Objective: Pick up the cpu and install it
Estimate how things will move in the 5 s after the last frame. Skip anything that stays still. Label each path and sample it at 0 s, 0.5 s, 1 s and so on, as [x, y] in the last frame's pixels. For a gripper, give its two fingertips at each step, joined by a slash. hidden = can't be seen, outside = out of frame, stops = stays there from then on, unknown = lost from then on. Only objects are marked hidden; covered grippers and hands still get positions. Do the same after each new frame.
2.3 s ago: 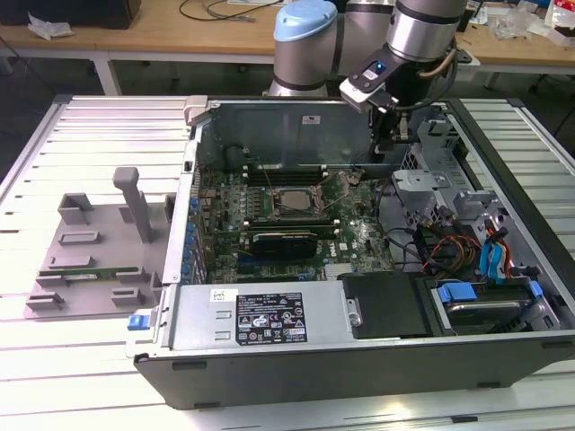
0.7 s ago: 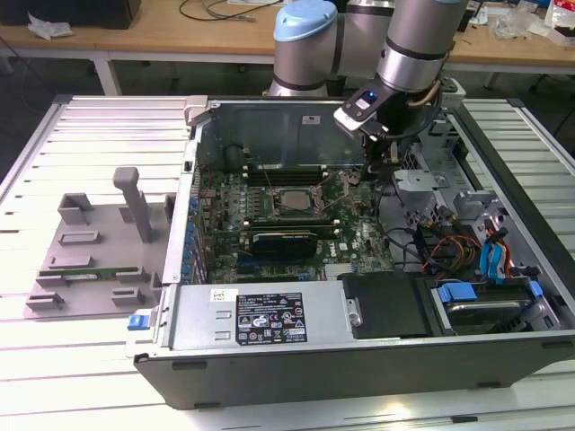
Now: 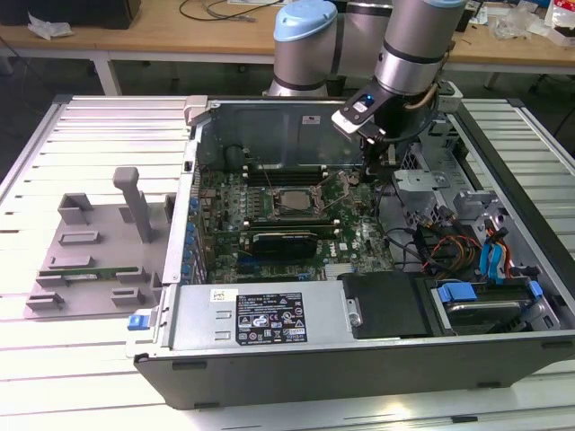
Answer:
metal CPU socket load plate: [333, 189] [333, 189] [333, 189] [331, 188] [328, 187] [324, 186] [321, 187] [315, 190] [310, 193] [304, 196] [298, 199]
gripper: [364, 181]/[364, 181] [357, 182]/[357, 181] [352, 182]/[352, 182] [348, 182]/[347, 182] [343, 182]/[343, 182] [338, 182]/[338, 182] [335, 182]/[335, 182] [332, 182]/[331, 182] [328, 182]/[328, 182] [324, 183]/[324, 182] [320, 183]/[320, 182]

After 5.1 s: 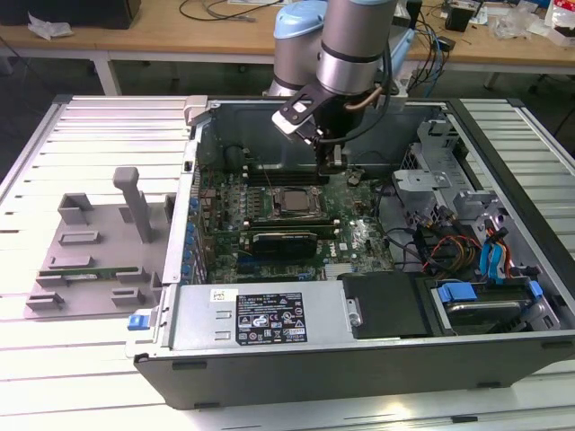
gripper: [319, 183]/[319, 182] [311, 183]/[311, 183] [303, 183]/[303, 183] [284, 200]/[284, 199] [284, 201]/[284, 200] [289, 200]/[289, 200] [292, 197]/[292, 197] [292, 194]/[292, 193] [293, 191]/[293, 190] [293, 187]/[293, 187] [293, 185]/[293, 184]

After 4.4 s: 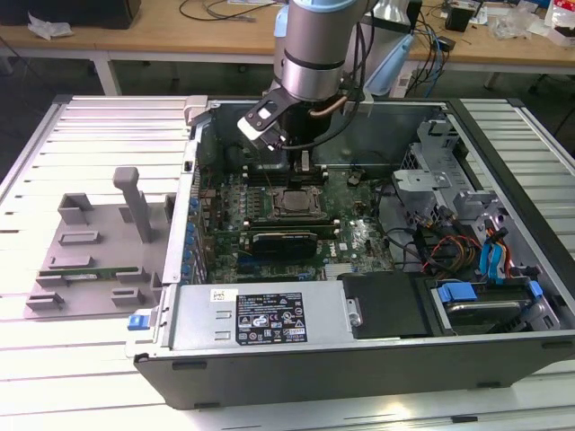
gripper: [293, 188]/[293, 187] [293, 185]/[293, 185] [294, 183]/[293, 183] [294, 180]/[294, 180] [294, 177]/[294, 176] [295, 172]/[294, 172] [295, 168]/[295, 167] stops

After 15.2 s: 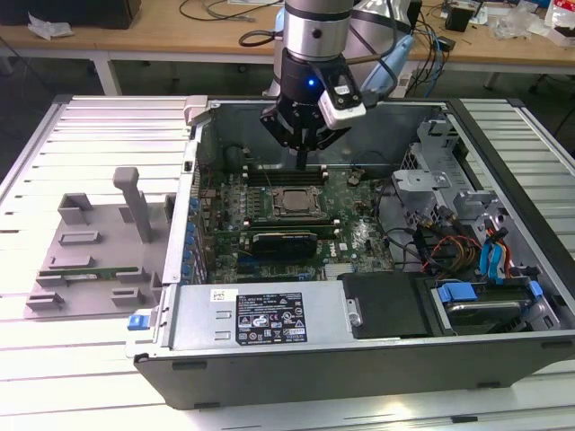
gripper: [301, 168]/[300, 168] [301, 168]/[300, 168] [301, 167]/[301, 167] [299, 168]/[299, 168] [294, 168]/[294, 168] [291, 169]/[290, 169] [287, 169]/[287, 169] [284, 170]/[284, 170] [281, 171]/[281, 171] [275, 173]/[275, 173] [260, 172]/[260, 172]

